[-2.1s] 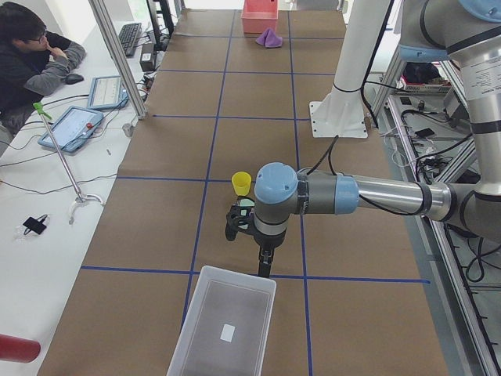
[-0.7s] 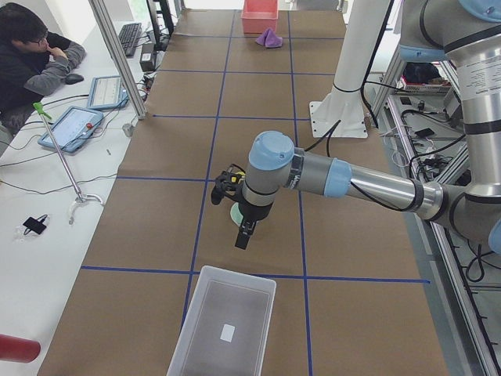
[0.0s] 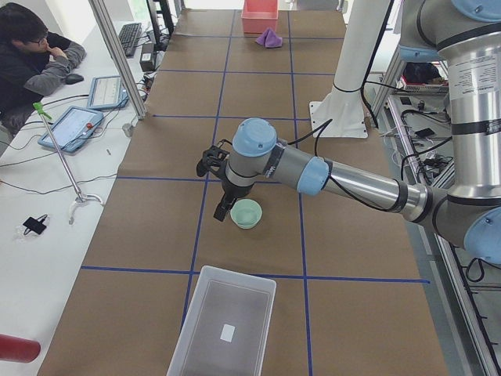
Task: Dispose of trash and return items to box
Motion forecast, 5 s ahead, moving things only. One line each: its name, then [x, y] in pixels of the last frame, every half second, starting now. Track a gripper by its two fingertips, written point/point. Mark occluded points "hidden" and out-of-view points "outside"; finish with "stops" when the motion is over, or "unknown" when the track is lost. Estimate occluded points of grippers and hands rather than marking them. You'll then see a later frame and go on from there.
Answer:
yellow cup: hidden [241, 183] [241, 183] [241, 183] [241, 183] [242, 179] [242, 182] [236, 209] [224, 265] hidden hidden
robot's left gripper: [221, 218]/[236, 195] [230, 205]/[239, 183] [241, 197]/[246, 178] [237, 198]/[242, 181] [235, 195]/[239, 182] [238, 186]/[238, 186] [242, 179]/[243, 179] [233, 209]/[233, 209] [213, 274]/[213, 273] [213, 309]/[214, 309] [214, 313]/[214, 312]

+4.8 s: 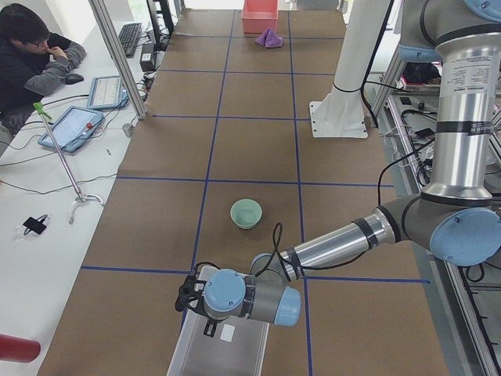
robot's left gripper: [214, 316]/[214, 315] [213, 303]/[213, 303] [209, 301]/[210, 297] [193, 283]/[202, 258] [188, 242]/[198, 218] [202, 226]/[215, 206] [221, 232]/[233, 214] [227, 233]/[235, 220] [233, 225]/[234, 223] [241, 216]/[242, 216] [231, 241]/[232, 240]

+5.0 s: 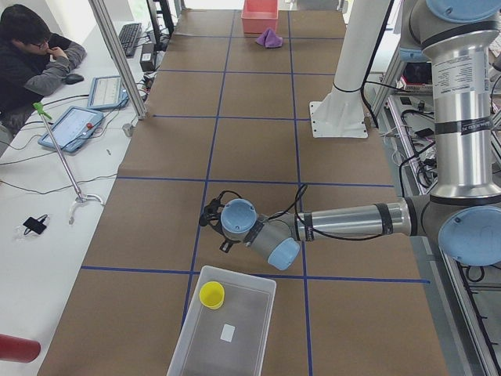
light green bowl: hidden hidden hidden [227, 336] [229, 343] [230, 350] stops
robot's left gripper: [232, 239]/[233, 238] [212, 287]/[213, 286] [202, 341]/[202, 340] [218, 359]/[219, 359] [222, 362]/[222, 362] [215, 364]/[224, 350] [189, 349]/[206, 319] [203, 304]/[212, 272] [251, 278]/[252, 248] [259, 270]/[260, 240] [258, 263]/[259, 234]
robot's right gripper: [262, 0]/outside [262, 1]/outside [262, 0]/outside [262, 0]/outside [262, 0]/outside [262, 0]/outside [262, 0]/outside [262, 0]/outside [261, 0]/outside [259, 1]/outside [257, 12]/[260, 6]

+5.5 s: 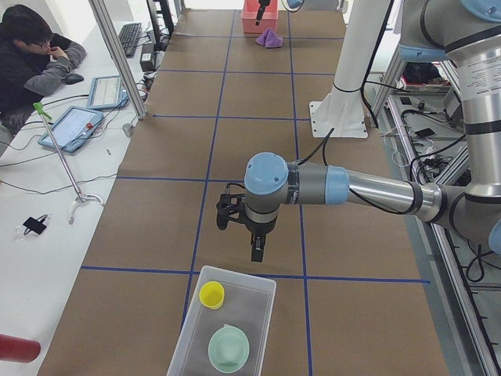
purple cloth: [269, 39] [269, 39] [269, 39] [269, 40] [267, 30] [264, 18] [261, 6] [262, 6] [263, 8] [264, 12] [265, 13]
robot's right gripper: [257, 28]/[260, 22] [263, 33]/[266, 28] [266, 35]/[268, 33] [268, 35]/[268, 35] [267, 32]/[267, 32] [265, 19]/[265, 19] outside outside [262, 2]/[262, 2] [263, 6]/[263, 6] [252, 1]/outside

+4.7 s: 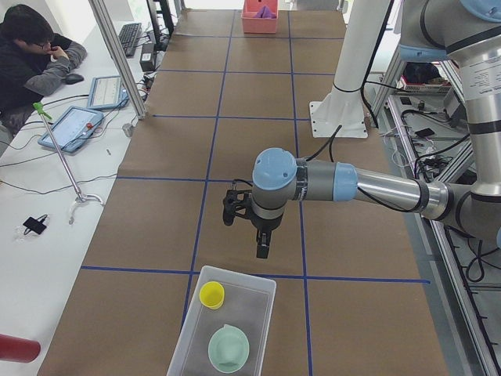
robot's left gripper: [260, 254]/[263, 225] [263, 256]/[265, 227] [265, 257]/[267, 228] [273, 262]/[273, 233] [275, 263]/[275, 234] [276, 265]/[276, 236] [277, 266]/[276, 237] [275, 265]/[275, 236] stops
robot's right gripper: [260, 5]/[260, 3] [249, 1]/outside [250, 7]/[252, 0] [261, 10]/[262, 3] stops

